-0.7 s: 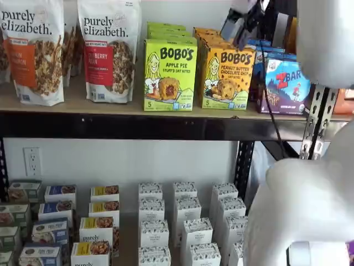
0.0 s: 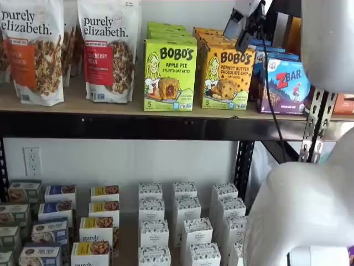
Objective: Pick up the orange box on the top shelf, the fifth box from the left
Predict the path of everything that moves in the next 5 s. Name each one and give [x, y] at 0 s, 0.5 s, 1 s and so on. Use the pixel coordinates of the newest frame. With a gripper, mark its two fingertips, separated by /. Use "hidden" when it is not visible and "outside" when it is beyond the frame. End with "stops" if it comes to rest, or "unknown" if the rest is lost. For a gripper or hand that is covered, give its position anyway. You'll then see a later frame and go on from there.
robot gripper: [240, 51]/[228, 37] [239, 47]/[228, 33] [238, 45]/[228, 30] [240, 50]/[229, 36] [239, 59]/[229, 42] [242, 65]/[231, 48] [244, 71]/[233, 54] [244, 75]/[234, 57] [244, 75]/[235, 59] [242, 76]/[235, 62] [241, 76]/[235, 63]

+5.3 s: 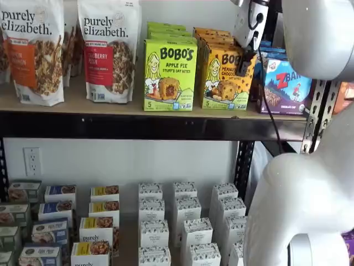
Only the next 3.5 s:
orange Bobo's peanut butter box: [227, 78] [227, 78] [227, 78] [228, 76] [233, 73] [242, 83] [252, 93] [257, 99]
robot gripper: [241, 76]/[235, 65] [240, 75]/[235, 65] [240, 75]/[235, 65] [240, 72]/[235, 62] [247, 70]/[241, 61] [257, 80]/[251, 69] [268, 89]/[261, 78] [274, 95]/[267, 84]

